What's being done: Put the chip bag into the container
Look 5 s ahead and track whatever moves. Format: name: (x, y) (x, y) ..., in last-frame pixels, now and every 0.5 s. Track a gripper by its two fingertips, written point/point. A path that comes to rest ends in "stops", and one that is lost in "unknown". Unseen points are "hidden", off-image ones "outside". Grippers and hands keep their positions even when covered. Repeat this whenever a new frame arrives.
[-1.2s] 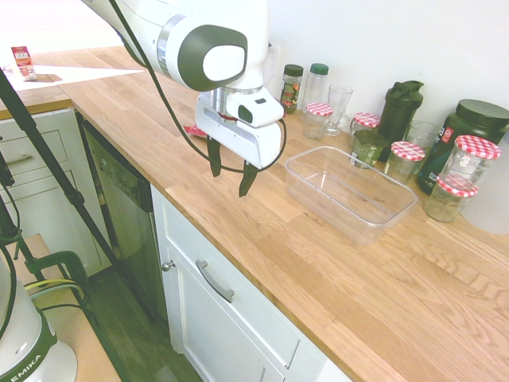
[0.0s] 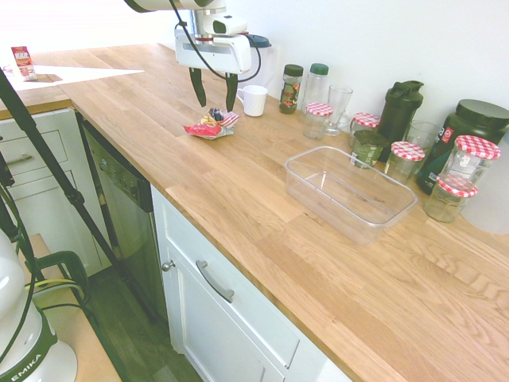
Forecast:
red and yellow chip bag: (212, 125) (212, 125) (212, 124) (212, 124) (211, 123) (211, 122) (209, 111) (275, 93) (309, 145) (333, 183) (339, 184)
gripper: (231, 108)/(206, 103) (221, 105)/(198, 101) (225, 113)/(204, 109) (229, 111)/(208, 109) (224, 116)/(210, 114) (218, 115)/(215, 115) (218, 100)/(218, 100) (281, 77)/(281, 77) (329, 148)/(329, 148) (344, 171)/(344, 171) (351, 176)/(351, 176)

